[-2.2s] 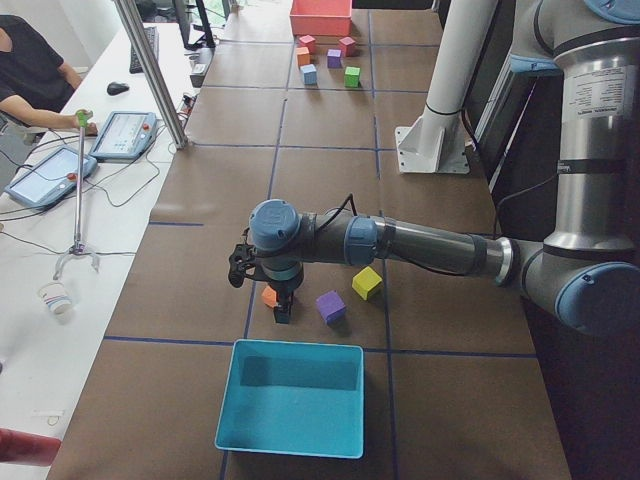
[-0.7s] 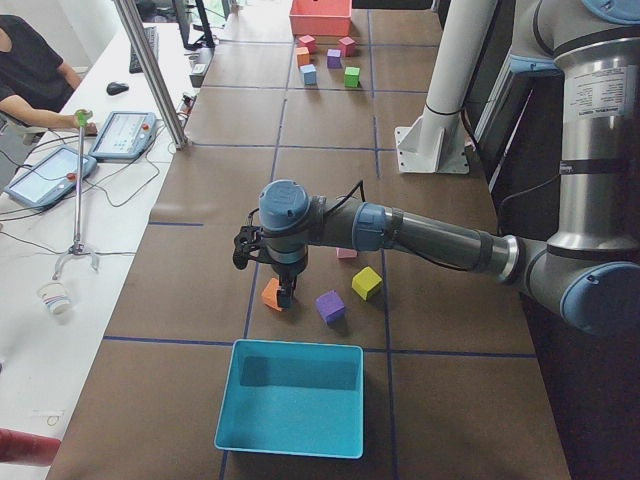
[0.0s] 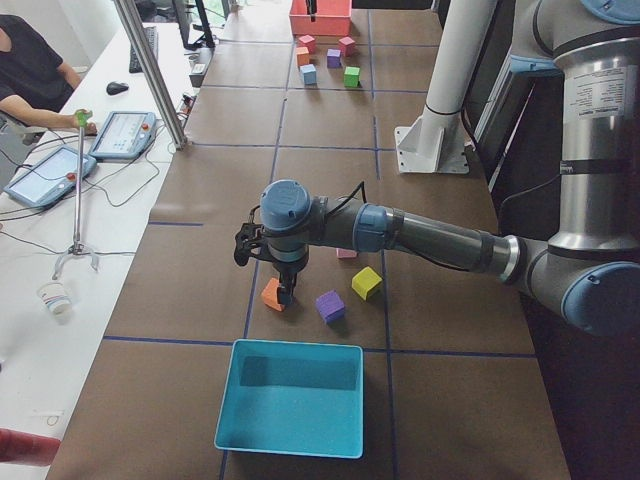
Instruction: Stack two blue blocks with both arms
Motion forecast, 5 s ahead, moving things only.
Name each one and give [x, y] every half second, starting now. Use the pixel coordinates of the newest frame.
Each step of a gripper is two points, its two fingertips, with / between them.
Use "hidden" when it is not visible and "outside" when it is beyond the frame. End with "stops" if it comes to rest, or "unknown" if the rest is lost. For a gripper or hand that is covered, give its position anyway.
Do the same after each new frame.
light blue block: [309, 74] [309, 74] [309, 74] [309, 74] [306, 85] [302, 101] [300, 118] [304, 133] [306, 142] stops
left gripper: [283, 303]/[288, 294] [282, 300]/[287, 291] [282, 300]/[287, 291] [282, 300]/[287, 291] [281, 301]/[287, 292] [281, 301]/[286, 293] [280, 302]/[286, 294] [283, 301]/[289, 293] [285, 300]/[291, 291] [286, 298]/[292, 289] [283, 289]/[289, 281]
right gripper: [313, 22]/[312, 18] [309, 52]/[308, 47] [311, 65]/[309, 59] [312, 76]/[311, 69] [309, 90]/[308, 83] [303, 107]/[303, 99] [298, 123]/[300, 115] [302, 138]/[304, 130] [304, 146]/[306, 138] [304, 145]/[306, 137] [304, 138]/[306, 130]

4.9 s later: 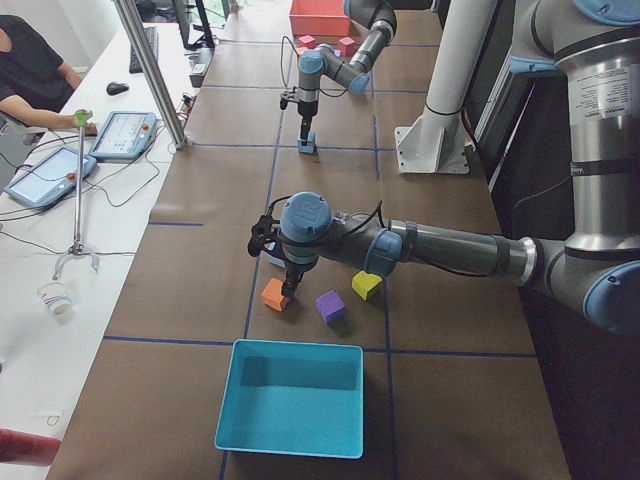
light blue block: [280, 252] [280, 252] [280, 252] [280, 252] [280, 252] [281, 252] [282, 252] [285, 219] [289, 179] [296, 151] [303, 130]
left gripper: [287, 296]/[293, 287] [269, 264]/[276, 257] [251, 243]/[260, 243] [256, 247]/[264, 245] [260, 251]/[268, 246] [264, 255]/[273, 248] [268, 260]/[280, 251] [276, 227]/[286, 217] [285, 188]/[292, 178] [292, 159]/[298, 149] [299, 137]/[304, 128]
right gripper: [304, 145]/[306, 137] [305, 110]/[307, 104] [307, 87]/[309, 82] [308, 86]/[310, 81] [309, 85]/[311, 80] [309, 85]/[311, 80] [309, 86]/[311, 81] [310, 77]/[312, 72] [311, 67]/[313, 62] [312, 56]/[313, 51] [313, 44]/[314, 39]

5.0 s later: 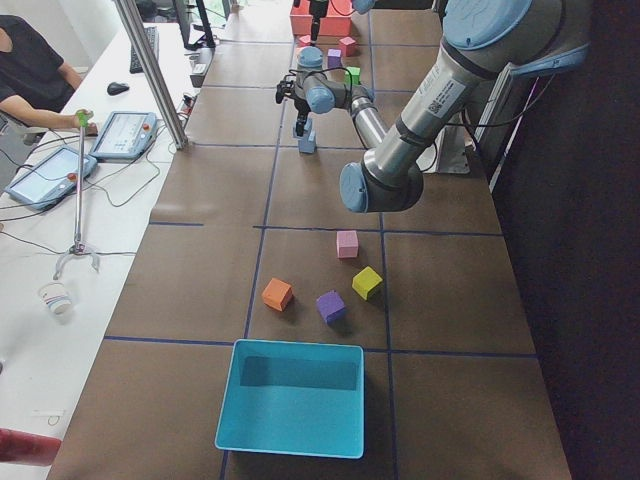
left gripper: [299, 135]/[304, 127] [302, 134]/[305, 126] [304, 134]/[306, 125] [304, 135]/[306, 126] [304, 136]/[306, 127] [304, 135]/[306, 126] [306, 132]/[308, 123] [310, 125]/[312, 118] [304, 140]/[311, 131] [285, 183]/[301, 167] [270, 226]/[291, 206]
right gripper: [313, 43]/[314, 38] [312, 42]/[313, 37] [312, 41]/[313, 36] [312, 42]/[313, 37] [312, 43]/[313, 38] [312, 43]/[313, 38] [312, 43]/[313, 38] [311, 46]/[312, 41] [310, 40]/[311, 36] [309, 23]/[310, 19] [308, 10]/[309, 6]

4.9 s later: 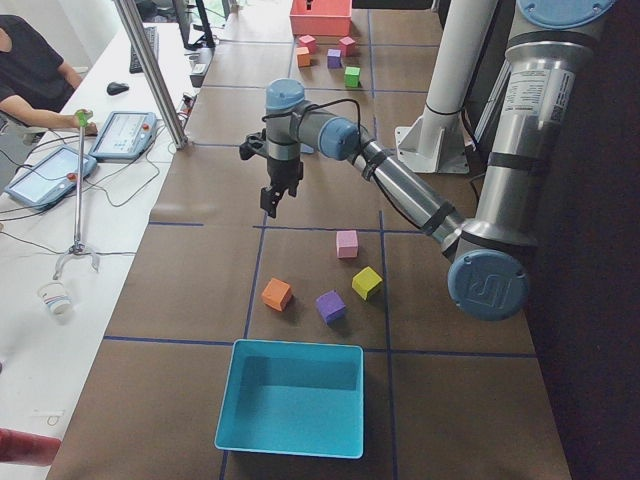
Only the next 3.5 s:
left gripper: [271, 217]/[293, 195] [266, 261]/[284, 247] [261, 306]/[275, 298] [259, 331]/[269, 327] [258, 335]/[268, 330] [257, 339]/[267, 334] [259, 342]/[269, 336] [261, 344]/[270, 338]

